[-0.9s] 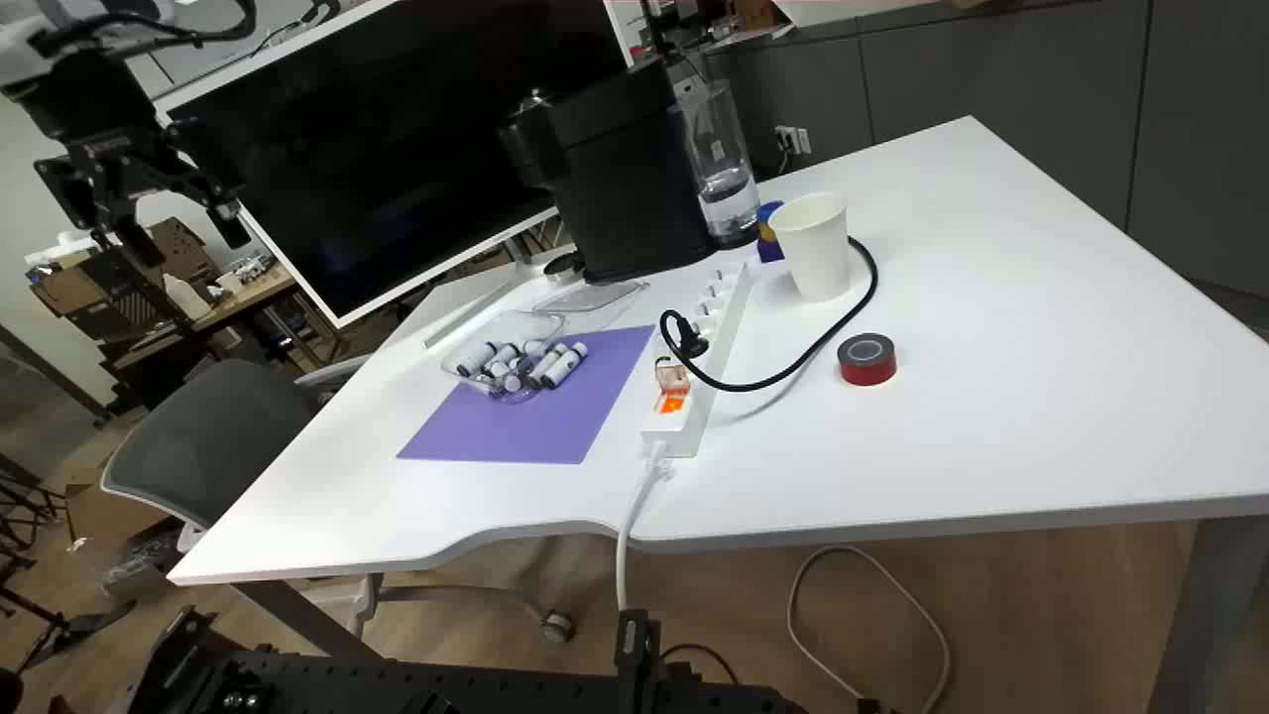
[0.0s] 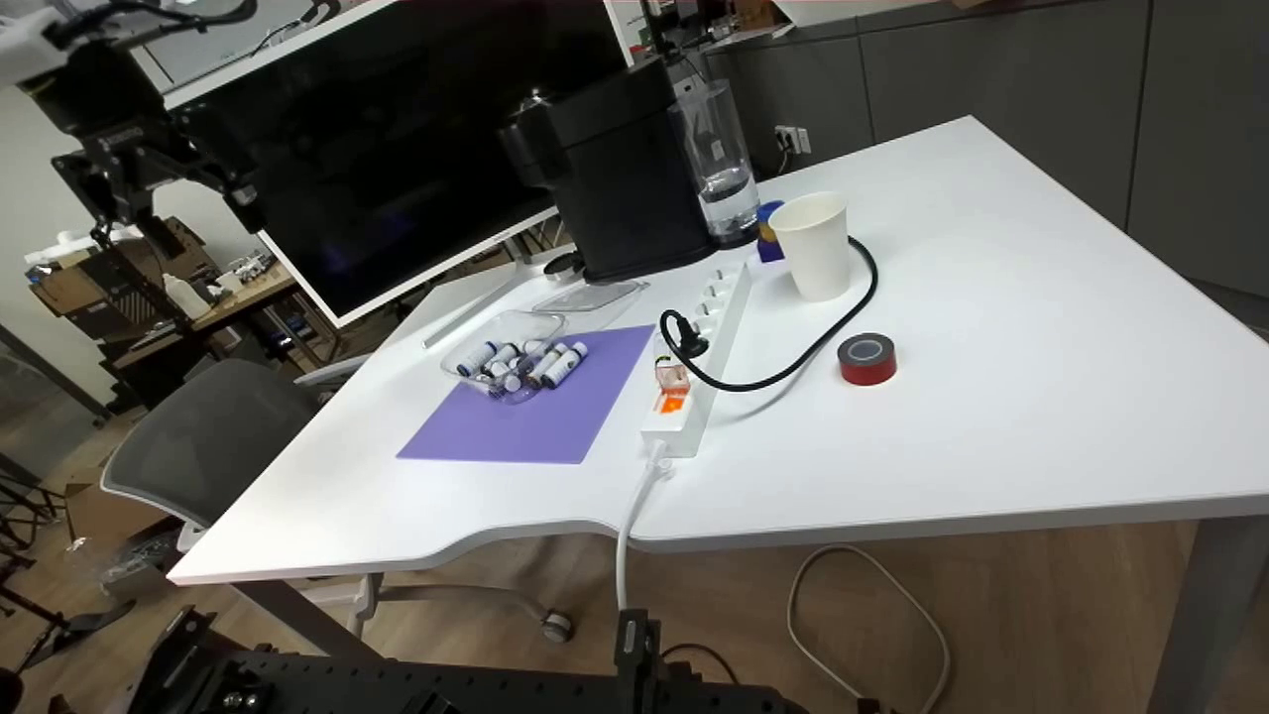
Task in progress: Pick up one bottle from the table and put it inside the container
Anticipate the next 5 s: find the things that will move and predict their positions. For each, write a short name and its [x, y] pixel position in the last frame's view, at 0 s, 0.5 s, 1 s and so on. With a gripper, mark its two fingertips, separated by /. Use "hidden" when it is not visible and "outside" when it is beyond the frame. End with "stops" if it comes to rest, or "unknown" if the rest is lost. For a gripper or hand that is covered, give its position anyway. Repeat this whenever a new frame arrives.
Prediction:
black two-finger gripper: [174, 252]/[258, 226] [276, 253]/[364, 214] [377, 254]/[470, 202] [443, 264]/[530, 216] [504, 275]/[584, 233] [562, 287]/[636, 252] [581, 315]/[652, 280] [599, 342]/[669, 308] [620, 356]/[683, 328] [638, 354]/[677, 338] [639, 333]/[659, 325]

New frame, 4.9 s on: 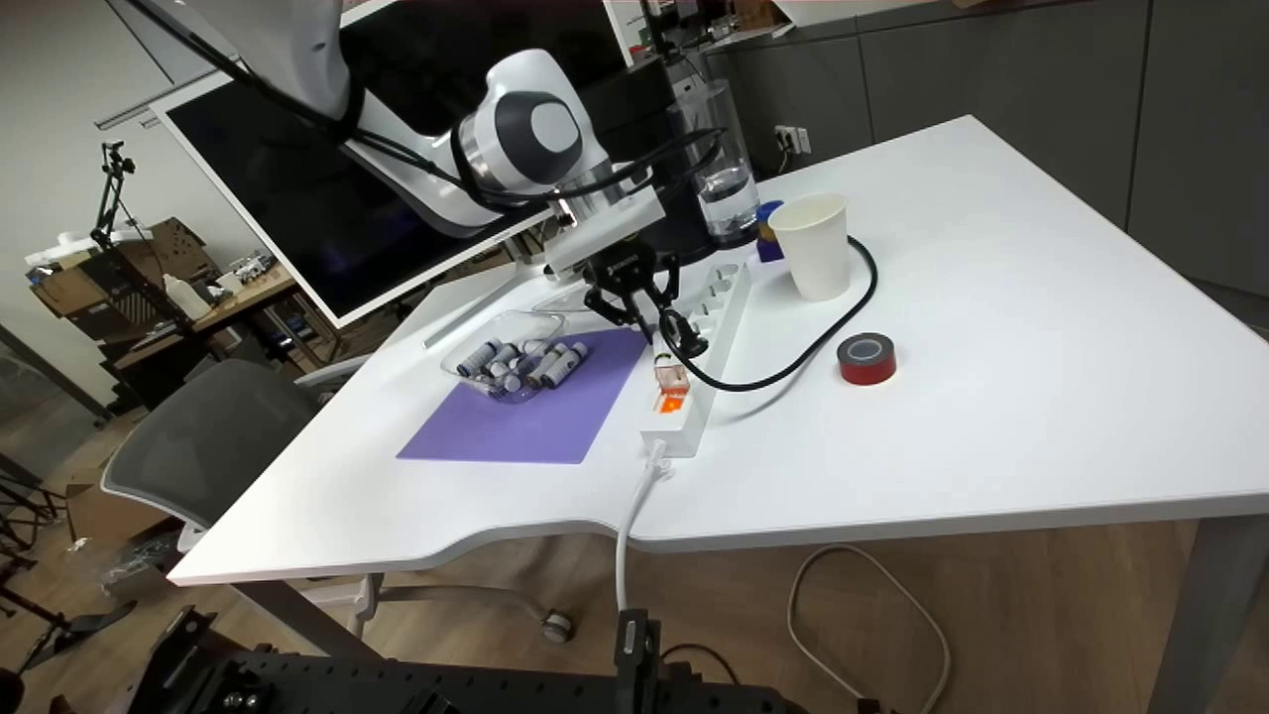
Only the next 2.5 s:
small white bottle with dark cap: [662, 357] [619, 314] [576, 311] [534, 329] [519, 342] [523, 347]
black two-finger gripper: [650, 343]/[670, 335] [607, 304]/[627, 297] [563, 303]/[583, 295] [519, 321]/[538, 311] [488, 336]/[525, 318] [478, 343]/[533, 317]

